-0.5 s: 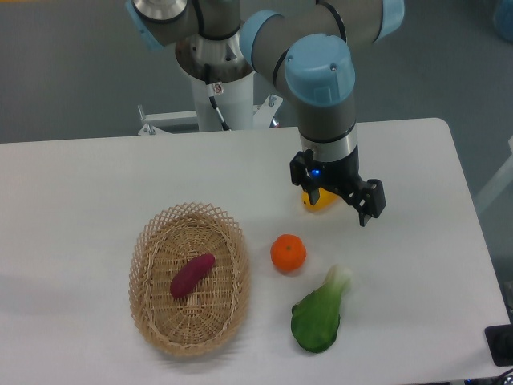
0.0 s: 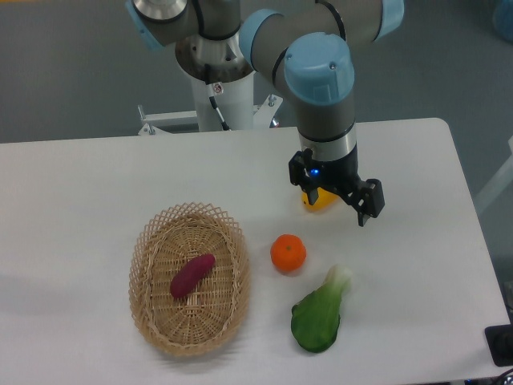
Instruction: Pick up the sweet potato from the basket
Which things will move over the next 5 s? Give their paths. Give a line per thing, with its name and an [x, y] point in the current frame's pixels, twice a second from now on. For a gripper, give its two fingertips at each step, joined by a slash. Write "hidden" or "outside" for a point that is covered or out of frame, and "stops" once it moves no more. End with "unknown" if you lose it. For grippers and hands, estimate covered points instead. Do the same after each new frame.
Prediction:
purple sweet potato: [192, 275] [192, 275] [192, 275] [192, 275] [192, 275] [192, 276] [192, 280] [192, 283] [242, 275] [291, 268] [341, 260]
gripper: [363, 221]/[317, 201] [336, 231]/[287, 215] [264, 247]/[220, 230] [225, 273]/[186, 253] [215, 277]/[178, 256] [210, 279]/[175, 258] [197, 279]/[185, 271] [197, 284]/[189, 279] [212, 296]/[203, 291] [271, 296]/[260, 292] [352, 257]/[341, 253]

